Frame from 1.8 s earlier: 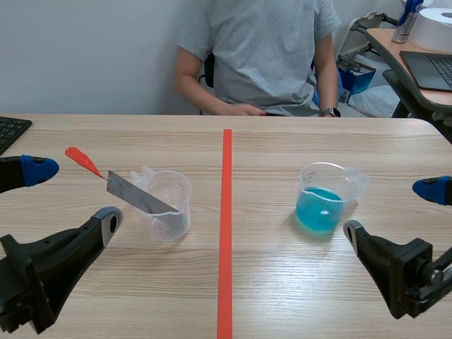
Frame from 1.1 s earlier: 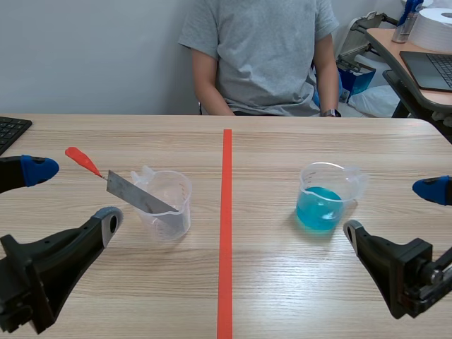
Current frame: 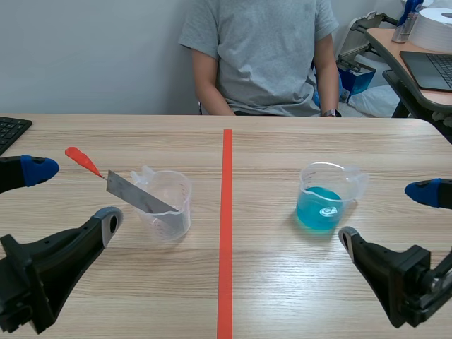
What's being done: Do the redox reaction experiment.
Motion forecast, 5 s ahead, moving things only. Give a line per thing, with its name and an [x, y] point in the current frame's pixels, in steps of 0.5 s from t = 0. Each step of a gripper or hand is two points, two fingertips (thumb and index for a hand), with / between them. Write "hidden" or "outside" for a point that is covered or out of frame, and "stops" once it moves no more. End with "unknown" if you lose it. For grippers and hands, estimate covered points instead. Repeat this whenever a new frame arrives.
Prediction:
metal strip with red clip: [126, 186] [126, 186] [126, 186] [126, 186] [126, 186] [126, 186] [126, 186] [125, 186] [120, 186] [111, 177] [126, 160]
hand on the left: outside outside outside outside outside [422, 66]/[434, 72] [424, 72]/[436, 79] [423, 77]/[432, 84] [423, 77]/[432, 83] [428, 77]/[439, 83] [430, 79]/[441, 85]
hand on the right: outside outside outside outside [391, 49]/[405, 49] [402, 52]/[417, 51] [408, 55]/[424, 53] [406, 55]/[422, 54] [393, 65]/[416, 56] [391, 68]/[415, 57] [391, 69]/[415, 57]
robot's left gripper: [57, 172]/[114, 209] [57, 172]/[114, 209] [8, 226]/[70, 257] outside outside outside outside stops
robot's right gripper: [349, 228]/[411, 190] [348, 225]/[411, 187] [306, 200]/[366, 155] [202, 188]/[263, 131] [97, 198]/[161, 141] [42, 198]/[104, 146] [32, 192]/[91, 146] [59, 171]/[91, 148] [73, 158]/[75, 156] [56, 152]/[57, 151] [90, 120]/[91, 118]

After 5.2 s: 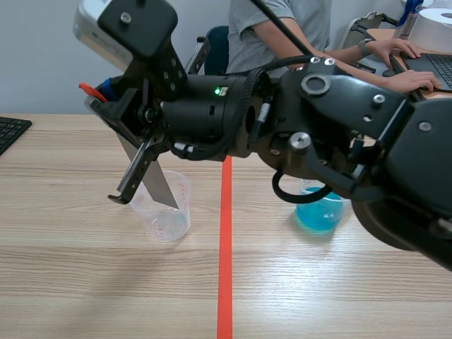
metal strip with red clip: [138, 153] [198, 124] [302, 112] [319, 117] [336, 123] [342, 123] [345, 118] stops
robot's left gripper: outside outside outside outside outside outside outside outside [125, 191]/[125, 191] [230, 167]/[230, 167] [277, 170]/[277, 170]
robot's right gripper: [92, 97]/[93, 95] [156, 53]/[157, 51] [269, 43]/[270, 40] [328, 48]/[328, 46] [337, 63]/[338, 62] [337, 56]/[338, 55] [338, 56]/[338, 54] [338, 50]/[338, 48] stops

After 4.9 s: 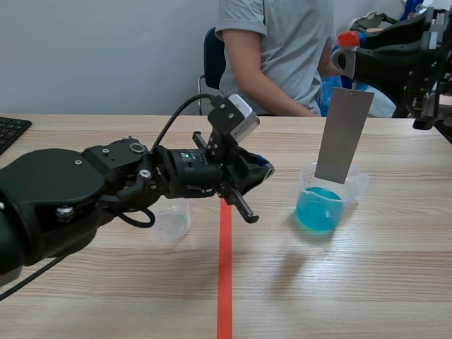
metal strip with red clip: [343, 115] [343, 115] [343, 115] [343, 115] [343, 115] [343, 115] [343, 116] [345, 131] [326, 157] [325, 172] [326, 174]
hand on the left: outside outside outside outside [380, 93]/[389, 102] [423, 103]/[439, 110] [438, 104]/[451, 110] outside [441, 88]/[451, 95] [440, 93]/[451, 101] [442, 93]/[451, 101]
hand on the right: outside outside outside outside outside outside outside [401, 51]/[418, 47] [408, 54]/[427, 50] [411, 54]/[431, 52] [411, 54]/[430, 52]
robot's left gripper: [269, 167]/[269, 167] [289, 175]/[289, 175] [300, 171]/[300, 171] [300, 171]/[300, 171] [300, 171]/[300, 171] [250, 162]/[250, 162] [133, 177]/[133, 177] [10, 304]/[10, 304] outside outside outside
robot's right gripper: [338, 50]/[338, 48] [338, 50]/[338, 48] [338, 50]/[338, 48] [338, 50]/[338, 48] [338, 50]/[339, 48] [338, 49]/[339, 48] [338, 49]/[339, 48] [335, 73]/[335, 71] [318, 105]/[319, 103] [312, 126]/[312, 124] [312, 129]/[312, 127]

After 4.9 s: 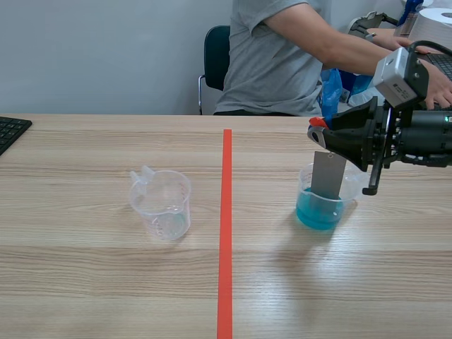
metal strip with red clip: [326, 174] [326, 174] [327, 172] [337, 162] [356, 137] [368, 110] [374, 94] [377, 89] [381, 84] stops
robot's left gripper: outside outside outside outside outside outside outside outside [41, 283]/[41, 283] [134, 204]/[134, 204] [218, 161]/[218, 161]
robot's right gripper: [312, 129]/[312, 127] [312, 129]/[312, 127] [312, 129]/[312, 127] [332, 116]/[333, 115] [358, 82]/[359, 80] [370, 42]/[370, 40] [386, 4]/[386, 2] outside stops

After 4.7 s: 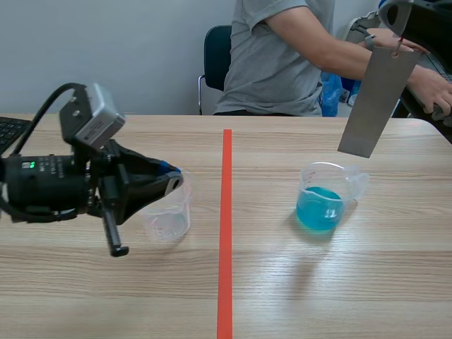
metal strip with red clip: [382, 82] [382, 82] [382, 82] [382, 82] [382, 82] [382, 82] [382, 82] [382, 82] [382, 82] [365, 95] [348, 108]
robot's left gripper: [176, 177]/[176, 177] [242, 159]/[242, 159] [287, 159]/[287, 159] [321, 156]/[321, 156] [319, 146]/[319, 146] [324, 149]/[324, 149] [324, 148]/[324, 148] [288, 162]/[288, 162] [129, 180]/[129, 180] [20, 296]/[20, 296] outside
robot's right gripper: [388, 0]/outside [388, 0]/outside [388, 0]/outside [388, 0]/outside [388, 0]/outside [388, 0]/outside [388, 0]/outside [388, 0]/outside [388, 0]/outside [385, 5]/[385, 3] [341, 39]/[341, 38]

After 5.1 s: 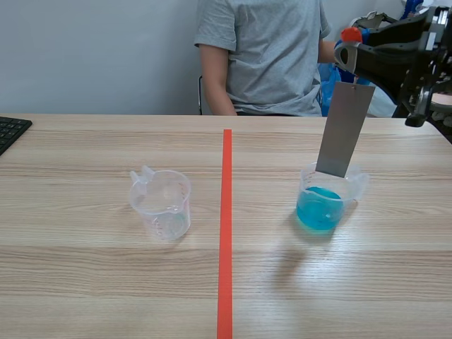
metal strip with red clip: [345, 110] [332, 136] [319, 162] [313, 174] [313, 177] [313, 178] [322, 175] [333, 155] [344, 125] [355, 95] [361, 86]
blue and silver drink can: [408, 20] [393, 19] [379, 19] [360, 27] [339, 41] [329, 52] [331, 57] [332, 59] [332, 62] stops
hand on the right: outside outside [359, 16]/[388, 9] [347, 26]/[375, 17] [327, 41]/[353, 31] [317, 55]/[341, 45] [318, 58]/[340, 53] [319, 59]/[342, 56] [319, 61]/[341, 59] [319, 63]/[341, 62] [317, 63]/[339, 62]
robot's right gripper: [341, 43]/[341, 42] [327, 82]/[328, 81] [303, 123]/[304, 122] [294, 135]/[294, 134] [293, 140]/[294, 139] [293, 140]/[294, 139] [302, 136]/[303, 134] [328, 107]/[329, 106] [339, 64]/[340, 63] [349, 26]/[350, 24] [356, 14]/[356, 13]

